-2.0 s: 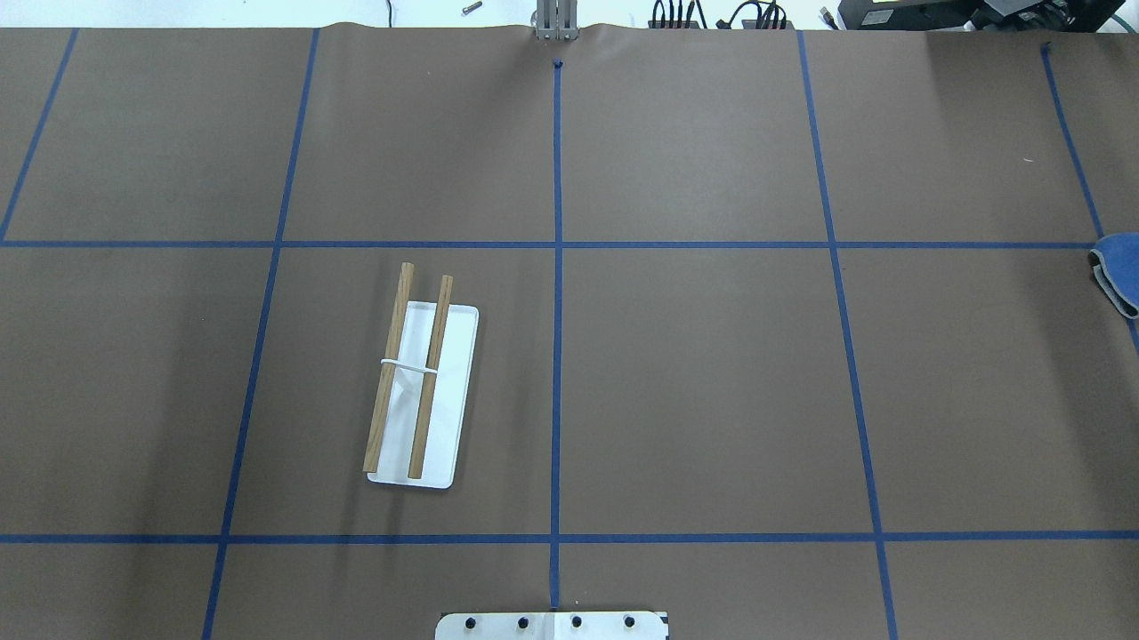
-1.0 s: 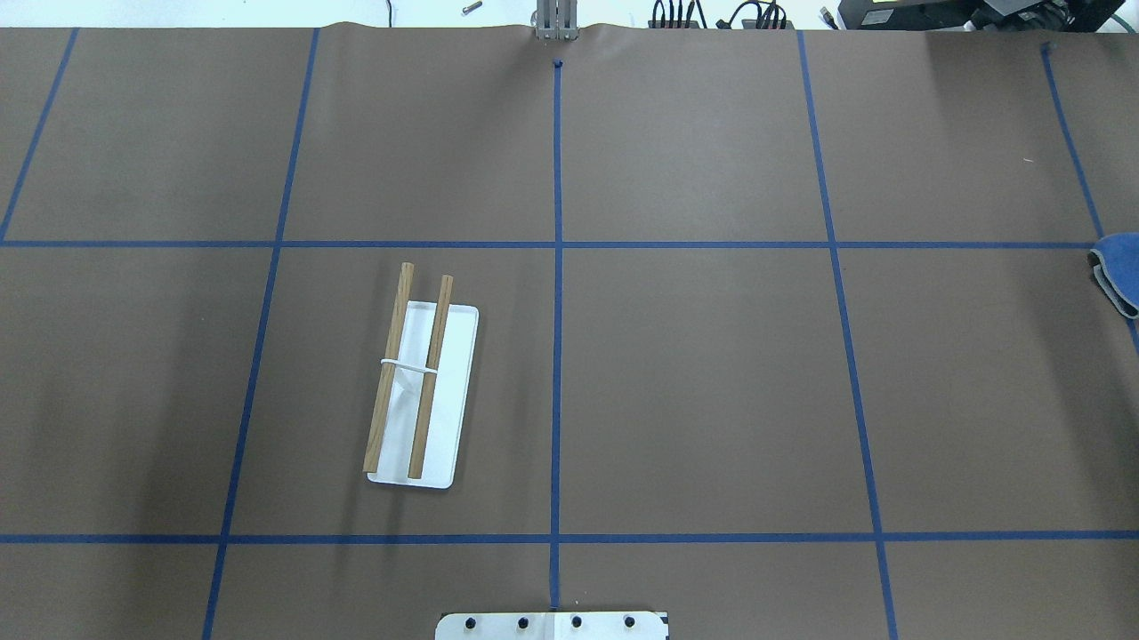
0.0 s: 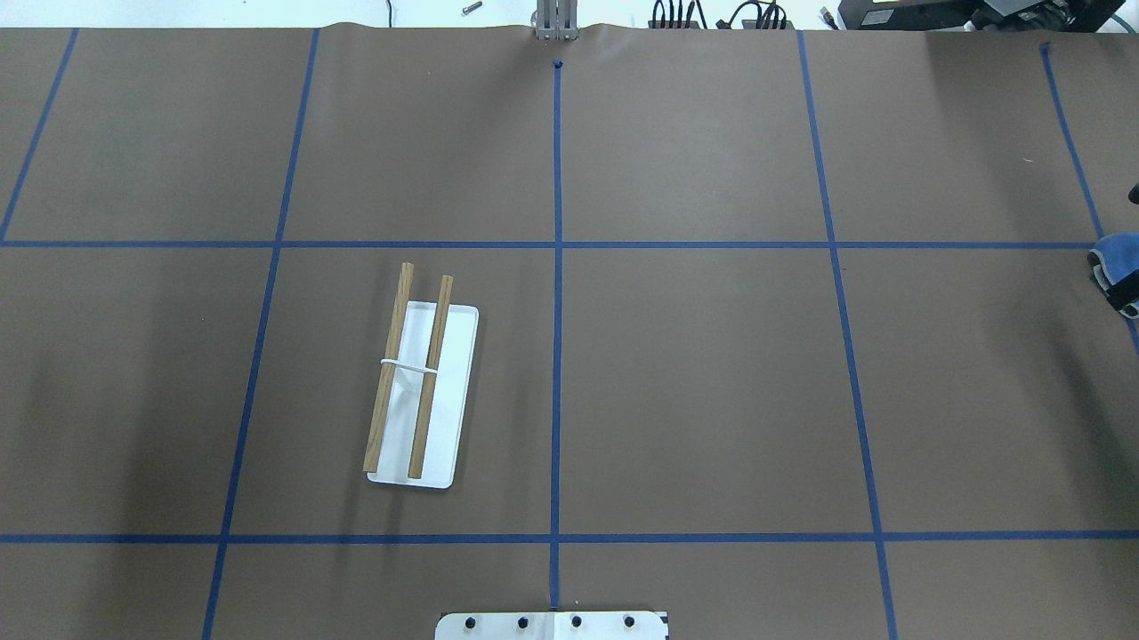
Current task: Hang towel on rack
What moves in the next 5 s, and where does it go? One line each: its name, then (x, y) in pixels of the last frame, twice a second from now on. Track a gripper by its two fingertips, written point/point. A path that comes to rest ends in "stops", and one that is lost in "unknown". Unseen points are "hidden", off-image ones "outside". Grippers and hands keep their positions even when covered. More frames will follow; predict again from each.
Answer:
blue towel: (1121, 274) (1121, 274) (1121, 273) (1123, 270) (1123, 267) (1123, 249) (1115, 240) (1073, 234) (1012, 212) (923, 193) (836, 186)
robot's left gripper: outside outside outside outside outside outside outside outside outside (77, 64)/(126, 26) (252, 94)/(295, 27)
robot's right gripper: (1115, 302)/outside (1120, 318)/outside (1125, 322)/outside (1132, 317)/outside outside outside outside outside (1100, 180)/(1101, 179) (986, 154)/(988, 154) (868, 148)/(870, 148)

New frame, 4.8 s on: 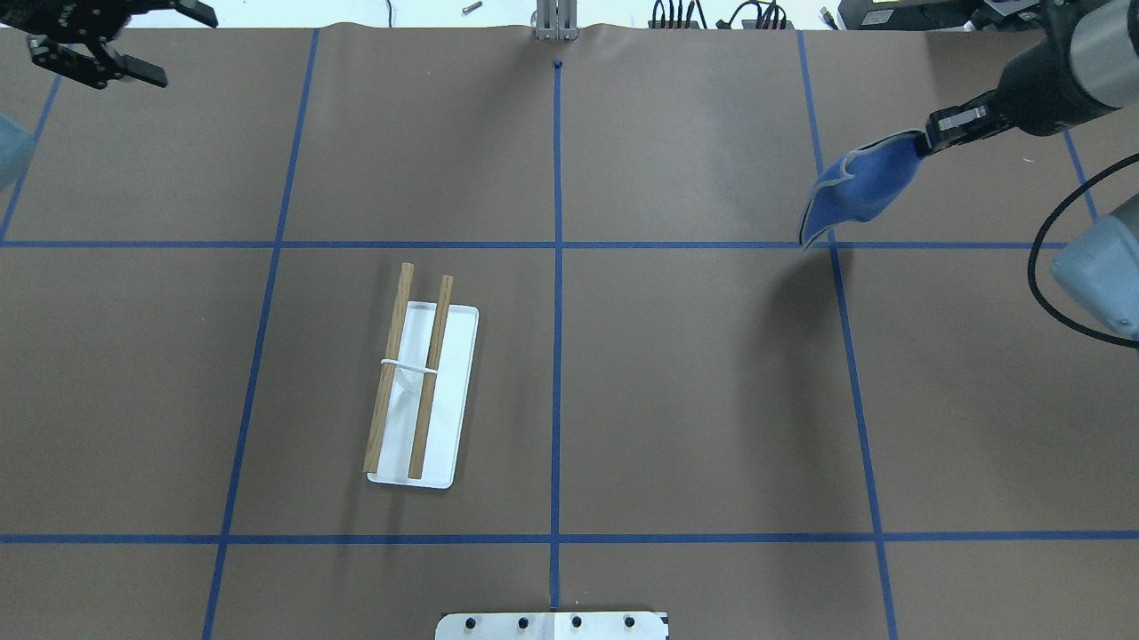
blue towel: (861, 185) (808, 186) (714, 189) (662, 196) (638, 203) (621, 211) (603, 219) (602, 222) (592, 230) (590, 231) (578, 259)
robot's left gripper: (167, 76)/(215, 23) (324, 101)/(360, 30) (433, 171)/(464, 98) (500, 201)/(518, 121) (536, 190)/(543, 106) (552, 210)/(559, 127) (564, 203)/(569, 147) (572, 176)/(573, 175) (574, 175)/(574, 174) (578, 173)/(579, 172) (563, 202)/(563, 200)
robot's right gripper: (918, 148)/(920, 147) (814, 150)/(816, 150) (733, 153)/(735, 153) (681, 154)/(683, 154) (644, 171)/(646, 171) (616, 176)/(618, 177) (612, 178)/(614, 178) (615, 183)/(617, 183) (614, 185)/(631, 187) (622, 183)/(703, 192) (679, 166)/(760, 174)

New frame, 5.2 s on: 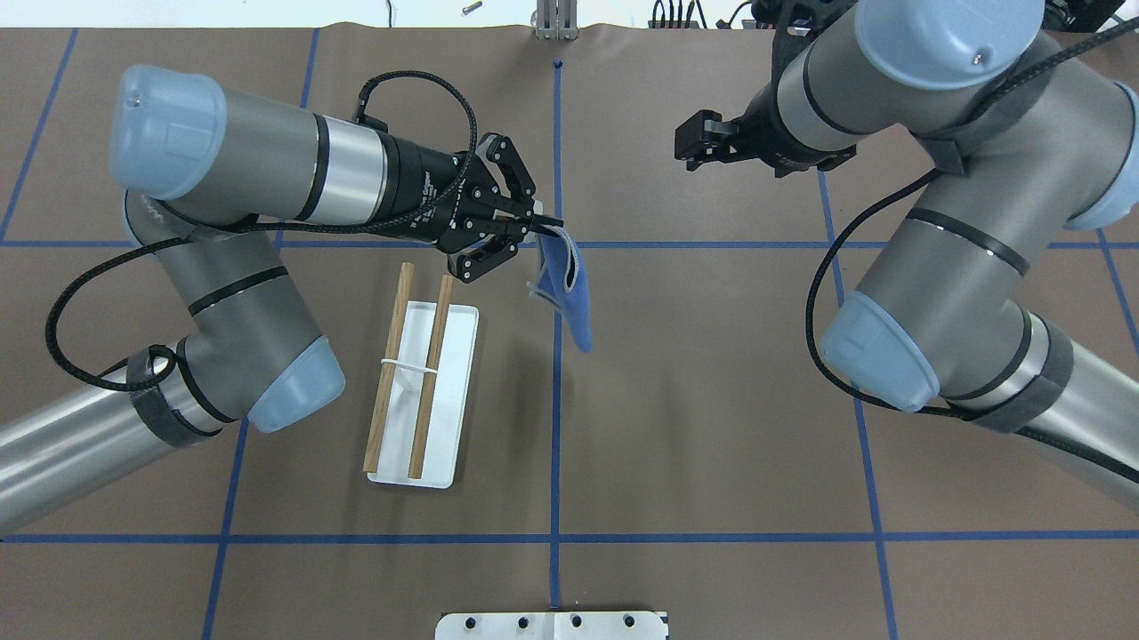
blue towel: (564, 283) (516, 332) (445, 309) (429, 292) (419, 291) (415, 297) (450, 340) (417, 317) (397, 307) (387, 320) (415, 320)
robot's left gripper: (555, 232)/(555, 230) (508, 296)/(509, 295) (430, 277)/(431, 276) (375, 260)/(376, 260) (344, 272)/(345, 272) (397, 293)/(398, 293) (449, 333)/(450, 333) (391, 294)/(391, 293) (329, 293)/(330, 293) (302, 313)/(308, 313) (287, 276)/(325, 276)
robot's right gripper: (697, 160)/(777, 165) (757, 143)/(833, 137) (850, 140)/(921, 118) (913, 144)/(978, 114) (927, 149)/(992, 119) (928, 148)/(993, 118) (928, 148)/(993, 118) (928, 147)/(993, 118) (931, 148)/(996, 119) stops

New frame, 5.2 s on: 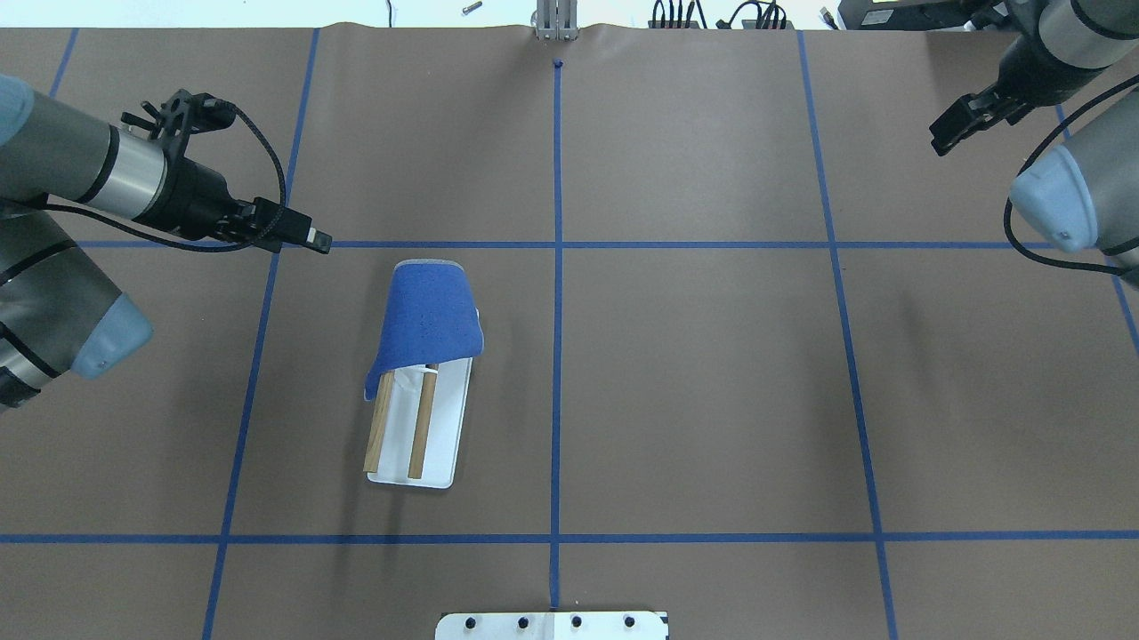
robot's left gripper: (285, 250)/(327, 251) (220, 177)/(275, 192) (103, 135)/(167, 173) outside/(37, 203) outside outside outside stops
robot's right gripper: (938, 148)/(1004, 119) (944, 144)/(1010, 115) (945, 144)/(1011, 115) (949, 148)/(1016, 119) (998, 135)/(1069, 112) outside outside outside outside outside outside

